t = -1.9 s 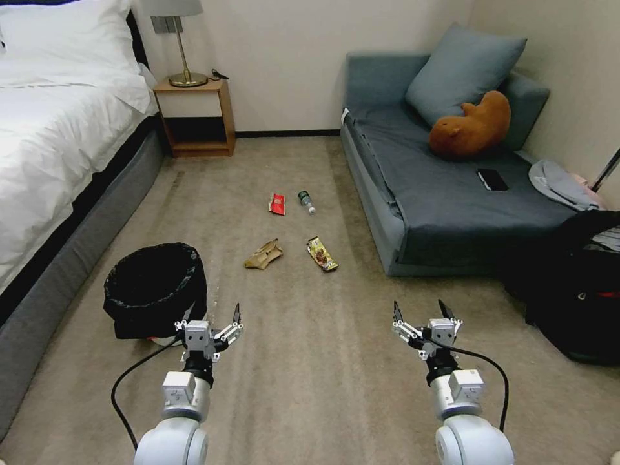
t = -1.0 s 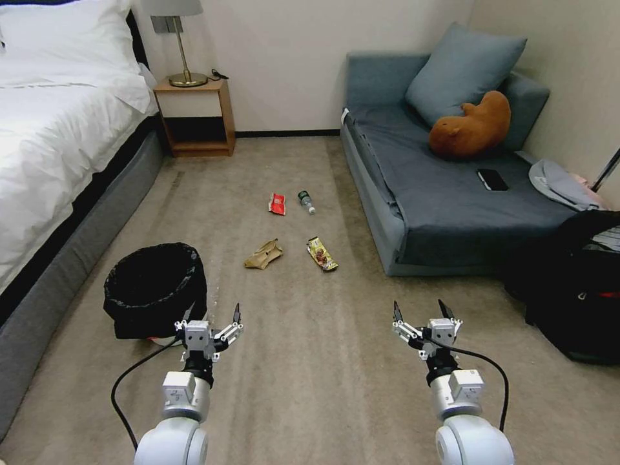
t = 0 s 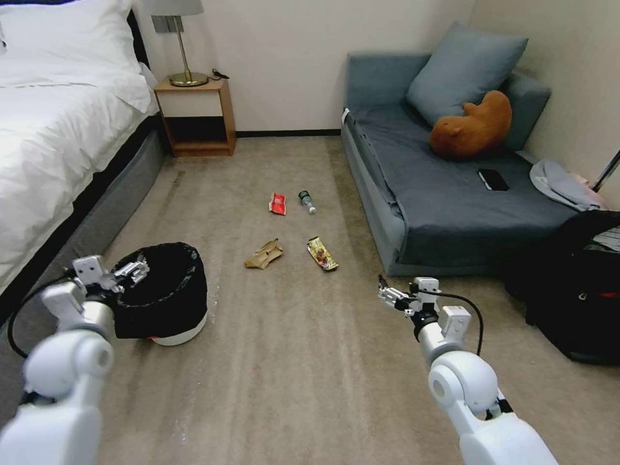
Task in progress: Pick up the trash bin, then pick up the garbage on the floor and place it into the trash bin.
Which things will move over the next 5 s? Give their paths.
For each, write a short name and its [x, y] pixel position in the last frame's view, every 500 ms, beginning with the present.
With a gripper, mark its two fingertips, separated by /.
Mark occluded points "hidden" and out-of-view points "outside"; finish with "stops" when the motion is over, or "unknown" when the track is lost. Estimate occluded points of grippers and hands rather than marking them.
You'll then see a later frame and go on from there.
trash bin with black liner: [156, 293] [156, 293] [156, 293] [156, 293] [156, 293] [156, 293] [152, 292] [147, 291] [141, 290] [132, 275] [126, 274]
robot's left gripper: [98, 266]/[143, 255] [67, 265]/[113, 252] [66, 274]/[109, 260] [59, 276]/[103, 263] [85, 287]/[124, 274] [94, 294]/[132, 282] [104, 297]/[129, 290] [115, 292]/[119, 291] [105, 278]/[107, 278] [81, 260]/[83, 260] [66, 257]/[69, 257]
robot's right gripper: [420, 280]/[382, 279] [407, 273]/[372, 275] [408, 277]/[372, 280] [404, 282]/[369, 284] [398, 289]/[362, 290] [401, 286]/[365, 287] [397, 285]/[362, 287] [396, 290]/[361, 291] [396, 294]/[360, 294] [386, 290]/[351, 291] [373, 279]/[339, 282]

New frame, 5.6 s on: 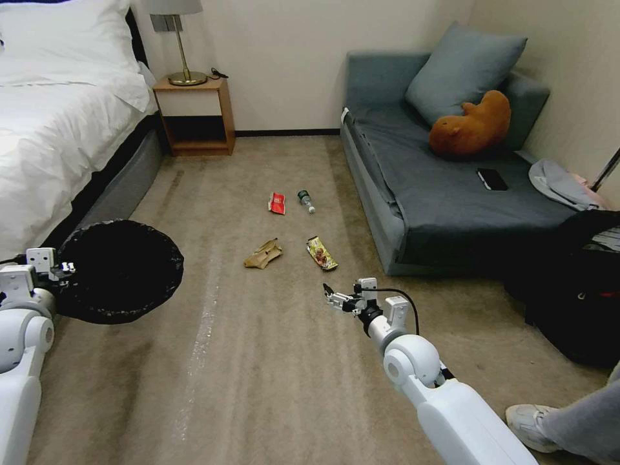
yellow snack wrapper: [322, 254] [322, 261] [322, 267] [323, 275] [324, 285] [325, 298] [327, 311] [327, 328] [328, 347] [330, 364] [330, 376]
crumpled brown paper bag: [263, 255] [262, 261] [261, 268] [260, 277] [260, 288] [257, 301] [256, 314] [252, 331] [249, 349] [247, 366] [246, 379]
robot's right gripper: [357, 283]/[325, 287] [354, 283]/[322, 287] [355, 284]/[323, 288] [352, 286]/[321, 290] [349, 288]/[318, 292] [348, 289]/[317, 293] [346, 291]/[314, 296] [345, 293]/[313, 298] [343, 296]/[312, 302] [340, 303]/[309, 309] [342, 307]/[312, 315]

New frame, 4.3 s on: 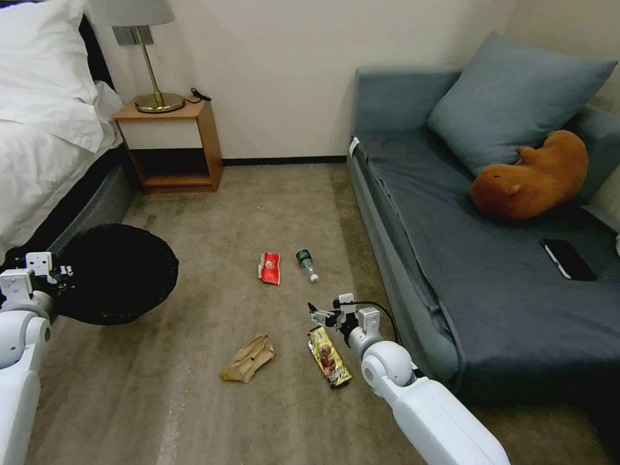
trash bin with black liner: [115, 274] [115, 274] [116, 274] [117, 275] [122, 276] [125, 276] [126, 277] [126, 277] [127, 276] [132, 276] [145, 277]
yellow snack wrapper: [329, 357] [330, 373] [330, 376] [330, 376] [330, 376] [330, 376] [330, 376] [329, 376] [327, 376] [314, 359] [282, 317]
crumpled brown paper bag: [248, 359] [246, 376] stops
robot's left gripper: [64, 262]/[66, 261] [64, 262]/[66, 261] [63, 262]/[65, 262] [66, 263]/[68, 263] [72, 264]/[74, 263] [75, 264]/[77, 264] [79, 266]/[81, 266] [80, 265]/[82, 265] [79, 264]/[81, 264] [80, 265]/[82, 265] [90, 262]/[92, 262]
robot's right gripper: [341, 300]/[310, 306] [341, 304]/[311, 311] [340, 310]/[311, 320] [338, 321]/[311, 334] [335, 344]/[308, 360] [336, 354]/[310, 371] [337, 361]/[311, 378] [337, 364]/[314, 379] [327, 372]/[318, 379] [324, 367]/[324, 367] [314, 315]/[314, 315]

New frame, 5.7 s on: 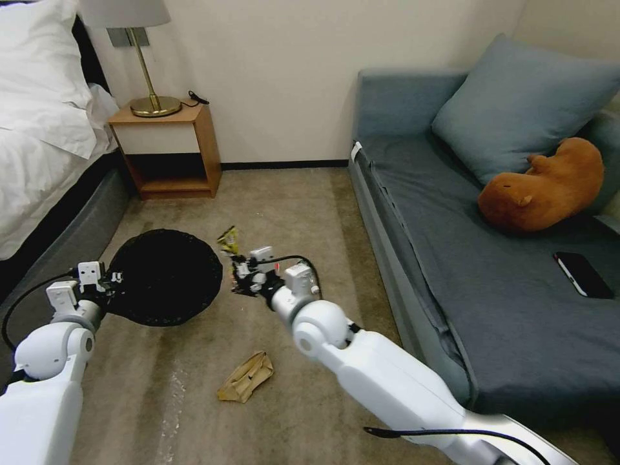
trash bin with black liner: [164, 277] [171, 282] [184, 286] [195, 290] [200, 291] [182, 292] [168, 290] [164, 289] [164, 287] [164, 288] [166, 292]
yellow snack wrapper: [237, 259] [206, 263] [208, 272] [216, 280] [205, 305] [188, 314] [176, 315] [172, 313] [173, 312] [173, 314] [174, 318]
robot's left gripper: [120, 267]/[122, 267] [136, 273]/[137, 272] [146, 276]/[148, 275] [156, 281]/[158, 281] [160, 281]/[162, 281] [145, 282]/[147, 282] [125, 283]/[127, 283] [120, 279]/[122, 279] [122, 276]/[123, 276] [120, 279]/[121, 279] [123, 284]/[125, 284]
robot's right gripper: [232, 257]/[232, 257] [189, 257]/[189, 258] [216, 269]/[216, 269] [216, 271]/[208, 275] [216, 266]/[191, 281] [217, 251]/[182, 270] [253, 282]/[223, 303] [264, 312]/[237, 336] [249, 336]/[227, 369] [238, 354]/[224, 391] [236, 361]/[224, 398]

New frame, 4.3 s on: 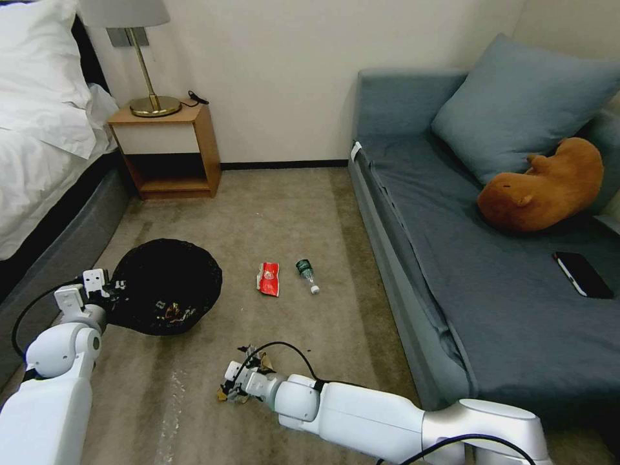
trash bin with black liner: [165, 287] [164, 291] [169, 294] [170, 295] [171, 296] [171, 298] [171, 299] [177, 299] [187, 300] [197, 303] [201, 303]
yellow snack wrapper: [173, 312] [172, 317] [177, 319] [178, 320] [179, 321] [179, 323] [180, 325] [185, 324] [192, 325] [201, 328] [203, 328]
crumpled brown paper bag: [246, 379] [246, 379] [246, 379] [251, 377] [255, 375] [260, 372] [270, 344] [255, 286] [215, 250] [197, 260] [197, 288]
robot's left gripper: [122, 277]/[124, 277] [121, 283]/[123, 283] [125, 285]/[127, 284] [129, 287]/[131, 286] [127, 289]/[129, 288] [128, 289]/[130, 289] [128, 290]/[130, 289] [133, 289]/[134, 289] [143, 288]/[144, 288] [158, 293]/[160, 293] [162, 290]/[163, 290]
robot's right gripper: [240, 349]/[224, 386] [241, 359]/[228, 396] [235, 364]/[223, 402] [240, 366]/[228, 403] [244, 371]/[235, 399] [245, 374]/[242, 384] [253, 356]/[253, 356] [259, 278]/[259, 278] [188, 252]/[188, 252] [170, 263]/[170, 263] [192, 274]/[190, 276]

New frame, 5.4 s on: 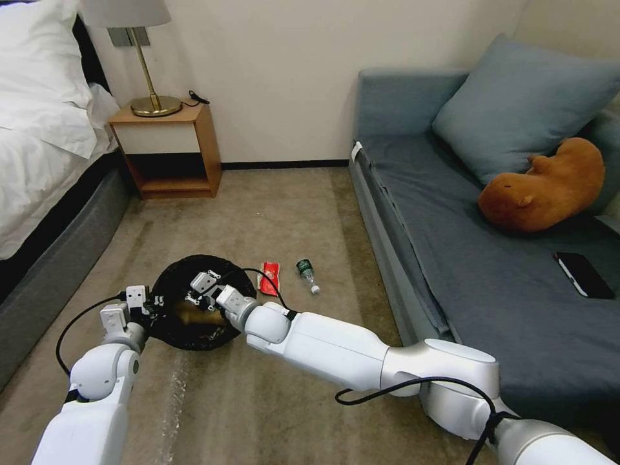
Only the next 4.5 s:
trash bin with black liner: [202, 302] [183, 298] [165, 291] [153, 291] [152, 292] [151, 296] [141, 294] stops
yellow snack wrapper: [203, 327] [188, 322] [174, 316] hidden hidden hidden hidden hidden hidden hidden
crumpled brown paper bag: [201, 314] [182, 310] [168, 304] [158, 305] [158, 307] [156, 310] [148, 309] stops
robot's left gripper: [160, 291]/[162, 291] [139, 287]/[141, 287] [118, 280]/[120, 280] [109, 284]/[110, 284] [109, 284]/[110, 284] [111, 289]/[112, 289] [95, 287]/[96, 286] stops
robot's right gripper: [195, 272]/[181, 288] [236, 241]/[208, 264] [295, 249]/[268, 264] [310, 273]/[283, 287] [303, 276]/[277, 289] [299, 276]/[272, 289] [300, 279]/[273, 292] [297, 279]/[270, 293] stops

